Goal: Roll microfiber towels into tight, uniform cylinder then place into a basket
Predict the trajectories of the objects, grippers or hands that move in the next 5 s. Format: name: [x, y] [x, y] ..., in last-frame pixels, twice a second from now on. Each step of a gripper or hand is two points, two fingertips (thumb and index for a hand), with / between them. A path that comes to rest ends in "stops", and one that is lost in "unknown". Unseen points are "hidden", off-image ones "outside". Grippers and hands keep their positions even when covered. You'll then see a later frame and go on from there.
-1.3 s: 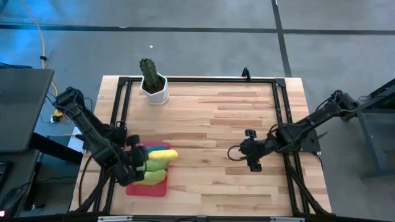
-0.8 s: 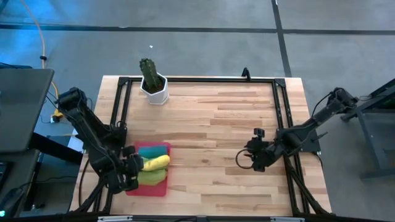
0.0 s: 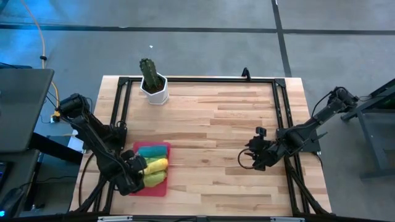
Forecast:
robot's left gripper: [141, 170]/[143, 175] [141, 165]/[143, 171] [153, 151]/[154, 158] [157, 138]/[159, 145] [164, 131]/[165, 138] [183, 135]/[181, 142] [174, 132]/[173, 139] [161, 126]/[160, 133] stops
robot's right gripper: [244, 153]/[245, 146] [251, 146]/[252, 139] [252, 137]/[252, 130] [250, 136]/[250, 130] stops

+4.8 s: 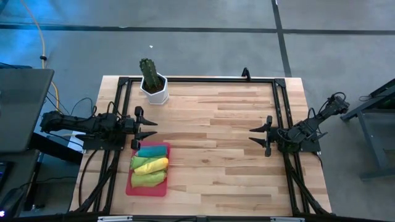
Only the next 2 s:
human hand: outside [0, 213]/[2, 200] [0, 208]/[5, 196] [0, 204]/[7, 194] [0, 204]/[7, 194]

